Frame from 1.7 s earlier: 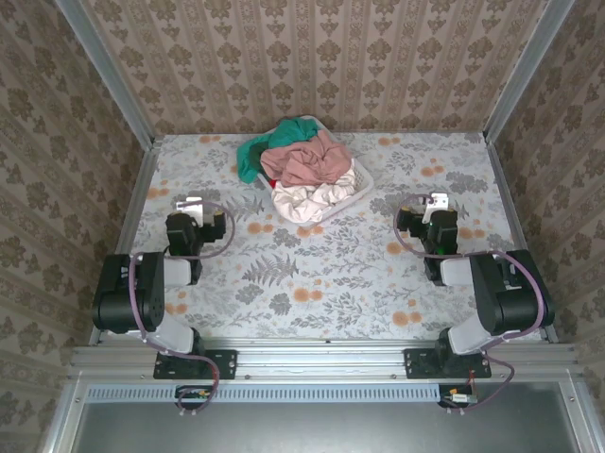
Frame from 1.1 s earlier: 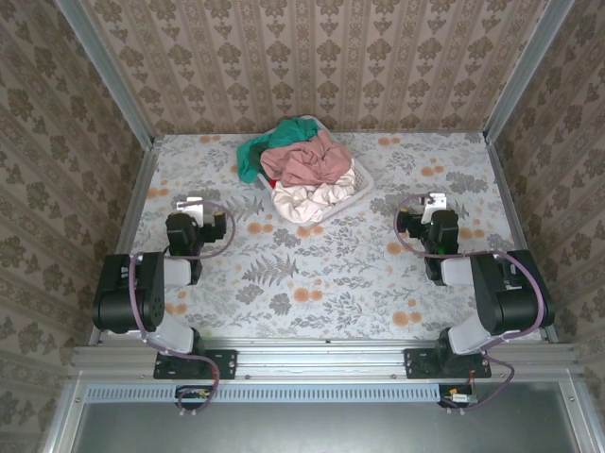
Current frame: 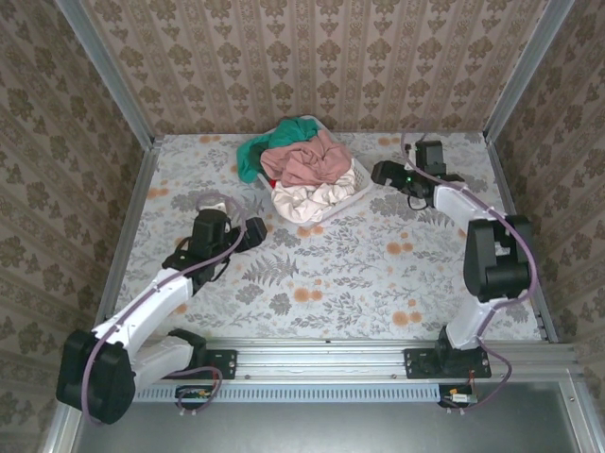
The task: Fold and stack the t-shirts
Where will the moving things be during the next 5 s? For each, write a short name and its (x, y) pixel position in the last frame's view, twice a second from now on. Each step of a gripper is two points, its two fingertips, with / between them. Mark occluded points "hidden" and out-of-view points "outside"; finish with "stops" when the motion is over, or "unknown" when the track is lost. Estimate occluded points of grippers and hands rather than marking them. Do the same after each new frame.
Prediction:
white laundry basket: (311, 172) (289, 177) (268, 182) (258, 183) (257, 181) (202, 183) (170, 176) (163, 171) stops
pink printed t-shirt: (306, 160) (289, 167) (272, 173) (261, 174) (256, 171) (195, 173) (163, 167) (156, 162) (158, 164) (161, 165) (229, 159)
teal t-shirt: (274, 143) (266, 143) (258, 144) (254, 144) (254, 143) (202, 144) (171, 139) stops
white t-shirt: (313, 196) (292, 201) (270, 205) (258, 205) (251, 201) (188, 203) (155, 197) (147, 192) stops
dark green t-shirt: (273, 155) (259, 156) (244, 157) (238, 157) (238, 156) (186, 156) (157, 152) stops
robot's left gripper: (230, 234)/(259, 224) (203, 236)/(228, 220) (200, 231)/(226, 219) (285, 200)/(307, 200) (305, 204)/(310, 204) (233, 209)/(238, 209) (206, 201)/(210, 202) (189, 193)/(201, 196) (141, 163)/(174, 159) (160, 166)/(172, 162) (174, 112)/(174, 112)
robot's right gripper: (376, 173)/(402, 182) (341, 188)/(353, 192) (294, 209)/(313, 210) (381, 213)/(405, 223) (397, 223)/(420, 234) (397, 225)/(421, 235) (397, 225)/(421, 236) (399, 225)/(423, 236) (402, 223)/(426, 233) (395, 225)/(419, 234) (394, 224)/(418, 231)

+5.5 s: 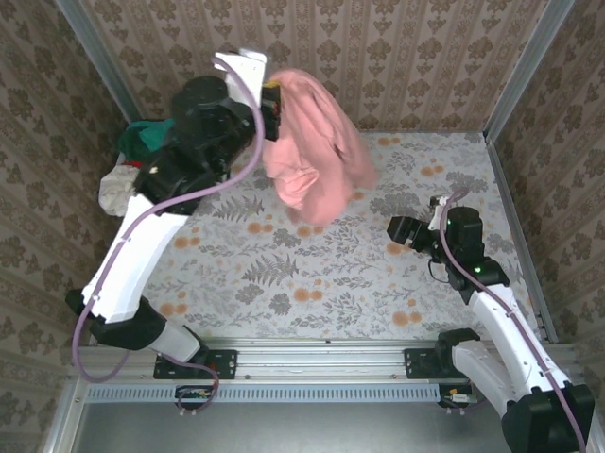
pink printed t-shirt: (315, 151) (335, 213) (333, 226) (334, 223) (338, 218) (302, 242) (301, 255) stops
robot's left gripper: (273, 84)/(274, 84) (224, 214)/(251, 210) (301, 241)/(321, 250) (309, 258)/(315, 261) (274, 220)/(275, 220) (203, 160)/(206, 159) (234, 213)/(257, 213) (254, 317)/(273, 319) (267, 320)/(282, 320) (273, 322)/(287, 322) (273, 310)/(273, 310)
robot's right gripper: (390, 222)/(412, 227) (391, 233)/(411, 240) (373, 261)/(393, 265) (358, 270)/(377, 272) (373, 266)/(374, 266) (424, 206)/(425, 206) (429, 216)/(430, 216) (434, 225)/(435, 226) (433, 231)/(434, 231) stops

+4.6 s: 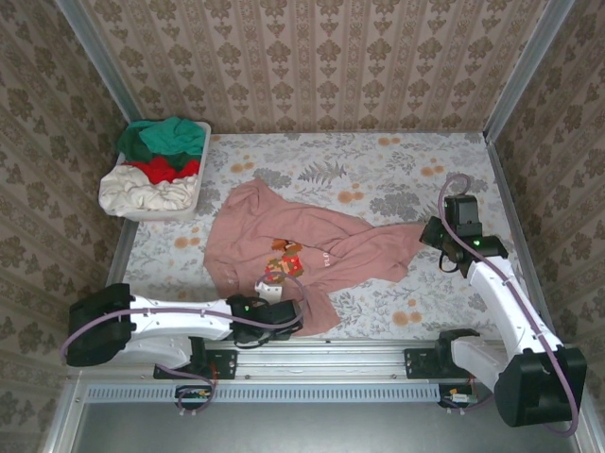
pink printed t-shirt: (302, 255) (302, 253) (304, 241) (304, 241) (304, 241) (305, 229) (306, 218) (306, 207) (312, 154) (304, 151) (333, 225)
robot's left gripper: (273, 323)/(285, 324) (269, 287)/(269, 287) (226, 234)/(227, 234) (218, 235)/(218, 235) (225, 245)/(225, 245) (225, 245)/(225, 245) (219, 207)/(220, 207) (209, 131)/(209, 131) (198, 54)/(198, 54) (169, 131)/(170, 131) (229, 277)/(232, 275)
robot's right gripper: (434, 230)/(435, 230) (430, 230)/(431, 230) (413, 184)/(430, 189) (414, 223)/(429, 228) (406, 203)/(417, 206) (404, 205)/(408, 207) (418, 179)/(418, 179) (431, 150)/(432, 150) (424, 95)/(425, 95) (480, 131)/(481, 131) (447, 244)/(452, 247)

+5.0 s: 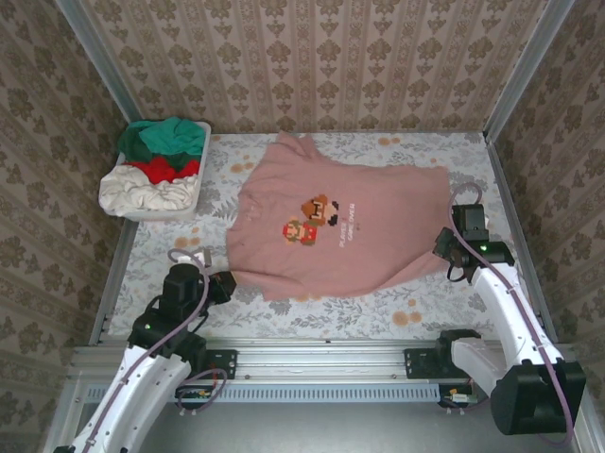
pink printed t-shirt: (333, 225) (341, 237) (342, 239) (332, 228) (326, 221) (326, 220) stops
robot's left gripper: (229, 276)/(232, 275) (227, 254)/(243, 249) (284, 201)/(294, 200) (244, 191)/(252, 188) (255, 187)/(267, 184) (254, 185)/(264, 182) (252, 185)/(262, 181) (252, 184)/(261, 181) (249, 184)/(256, 181) (249, 184)/(255, 181) (241, 189)/(254, 184)
robot's right gripper: (447, 244)/(452, 246) (435, 232)/(449, 238) (406, 216)/(418, 222) (379, 176)/(389, 181) (362, 212)/(376, 214) (388, 270)/(401, 273) (411, 271)/(426, 276) (402, 243)/(412, 246) (417, 248)/(418, 248) (421, 276)/(430, 280) (401, 251)/(412, 255)

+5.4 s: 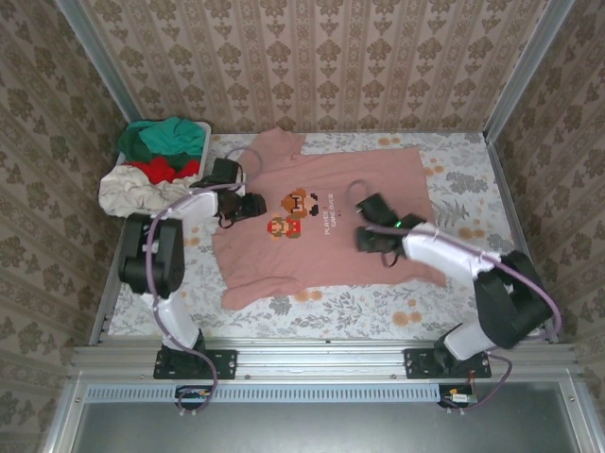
robot's left gripper: (248, 214)/(262, 210) (249, 211)/(262, 207) (250, 210)/(262, 206) (250, 210)/(261, 206) (249, 209)/(261, 205) (252, 200)/(263, 197) stops
robot's right gripper: (364, 240)/(378, 238) (273, 303)/(277, 294) (262, 304)/(264, 296) (262, 296)/(262, 295) (264, 304)/(265, 298) (265, 291)/(269, 280) (259, 284)/(262, 276) (274, 293)/(274, 292) (269, 308)/(271, 295) (263, 306)/(265, 299) (267, 305)/(268, 304)

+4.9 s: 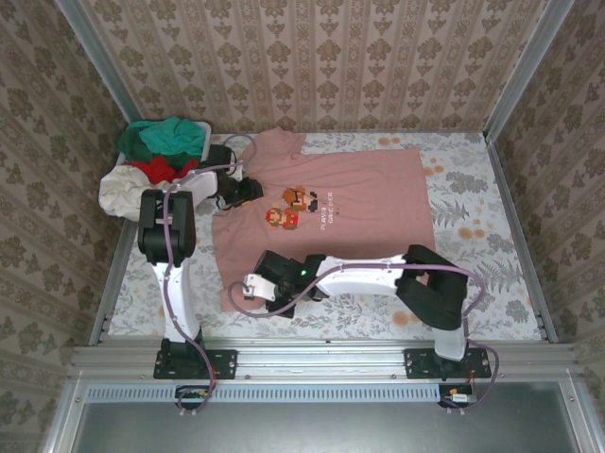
pink printed t-shirt: (320, 219) (320, 220) (320, 221) (320, 221) (320, 221) (320, 221) (320, 221) (320, 221) (321, 219) (324, 210) (325, 202)
robot's left gripper: (251, 200)/(260, 196) (251, 200)/(260, 196) (241, 215)/(255, 211) (228, 280)/(246, 275) (221, 321)/(238, 314) (241, 312)/(247, 310) (243, 299)/(244, 299) (241, 287)/(241, 287) (233, 280)/(234, 280) (238, 244)/(239, 244) (246, 191)/(247, 191)
robot's right gripper: (270, 304)/(270, 304) (276, 325)/(279, 309) (358, 231)/(385, 229) (420, 268)/(447, 286) (429, 271)/(444, 288) (421, 273)/(435, 287) (428, 281)/(434, 286) (414, 286)/(426, 295) (433, 280)/(434, 280) (434, 254)/(435, 254) (428, 221)/(429, 222)

